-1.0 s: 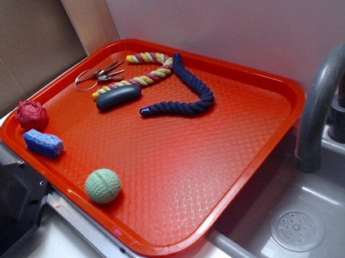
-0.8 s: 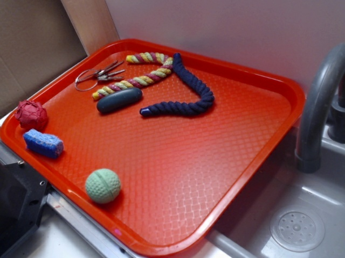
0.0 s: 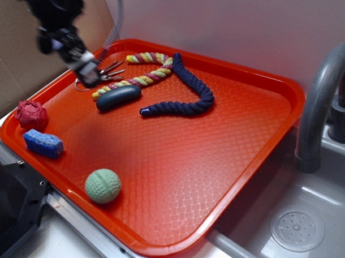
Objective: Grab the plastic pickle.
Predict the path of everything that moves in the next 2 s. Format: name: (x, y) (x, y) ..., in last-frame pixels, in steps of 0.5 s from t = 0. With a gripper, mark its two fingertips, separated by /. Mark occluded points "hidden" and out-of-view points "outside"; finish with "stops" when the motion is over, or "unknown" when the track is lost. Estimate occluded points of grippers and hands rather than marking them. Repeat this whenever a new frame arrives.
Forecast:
dark green plastic pickle: (119, 98) (119, 99) (120, 100) (106, 100) (92, 100)
robot's right gripper: (86, 57)/(102, 71) (123, 81)/(135, 100) (136, 88)/(146, 105) (136, 93)/(143, 105) (109, 82)/(119, 96)

